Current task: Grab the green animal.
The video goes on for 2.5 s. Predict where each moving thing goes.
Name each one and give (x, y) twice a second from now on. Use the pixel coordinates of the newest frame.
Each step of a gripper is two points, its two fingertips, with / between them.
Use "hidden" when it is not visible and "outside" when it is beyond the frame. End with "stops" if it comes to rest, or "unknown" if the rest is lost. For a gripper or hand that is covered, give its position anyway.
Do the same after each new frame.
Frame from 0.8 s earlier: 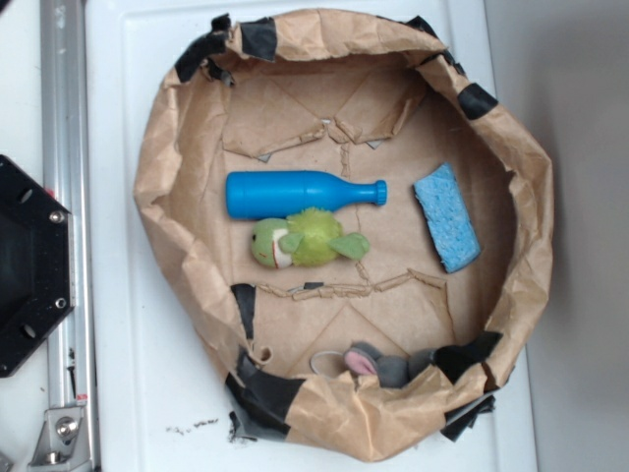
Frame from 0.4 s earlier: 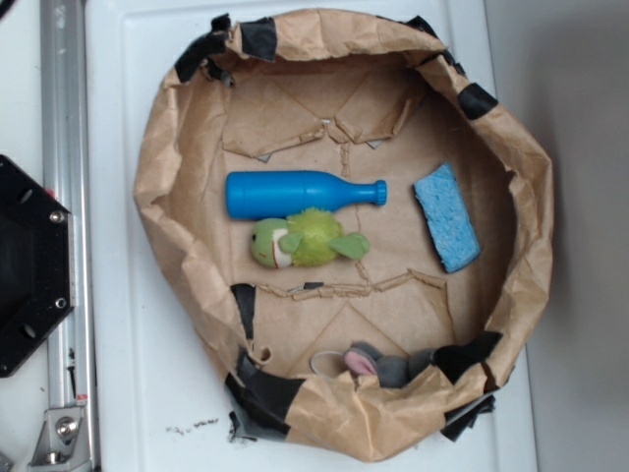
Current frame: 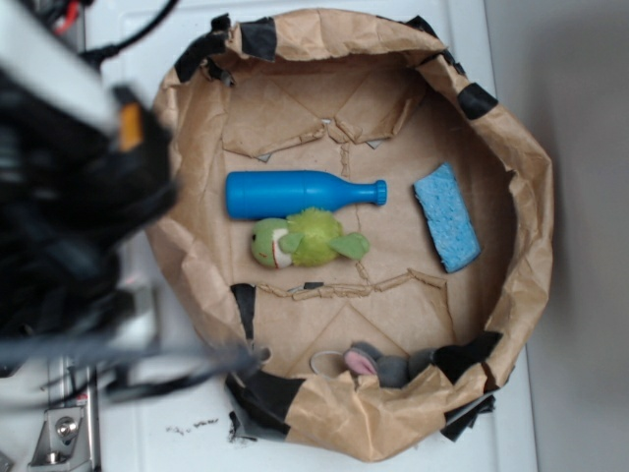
green plush animal: (307, 239) (307, 239) hidden hidden (309, 258) (329, 264)
blue plastic bottle: (299, 194) (299, 194) (299, 194) (299, 194) (301, 173) hidden
black robot gripper: (152, 157)/(143, 305) (294, 153)/(302, 270) (311, 161)/(329, 275) (306, 165)/(326, 281) (312, 187)/(330, 301) (340, 213)/(357, 322)

